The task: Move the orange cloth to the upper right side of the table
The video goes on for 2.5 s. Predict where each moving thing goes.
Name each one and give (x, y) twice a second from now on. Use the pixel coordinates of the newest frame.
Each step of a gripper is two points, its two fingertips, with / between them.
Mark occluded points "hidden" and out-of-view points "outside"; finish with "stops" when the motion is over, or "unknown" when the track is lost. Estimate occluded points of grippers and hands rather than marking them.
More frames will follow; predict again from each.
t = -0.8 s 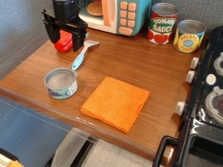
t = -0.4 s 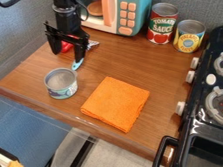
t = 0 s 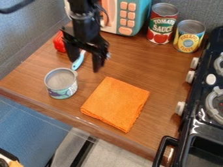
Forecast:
orange cloth: (116, 104) (116, 104) (121, 96) (134, 77) (147, 64) (149, 63)
robot gripper: (74, 62)/(95, 72) (87, 86)/(108, 98) (100, 93)/(121, 105) (115, 76)/(136, 84) (129, 64)/(149, 71) (131, 61)/(153, 68)

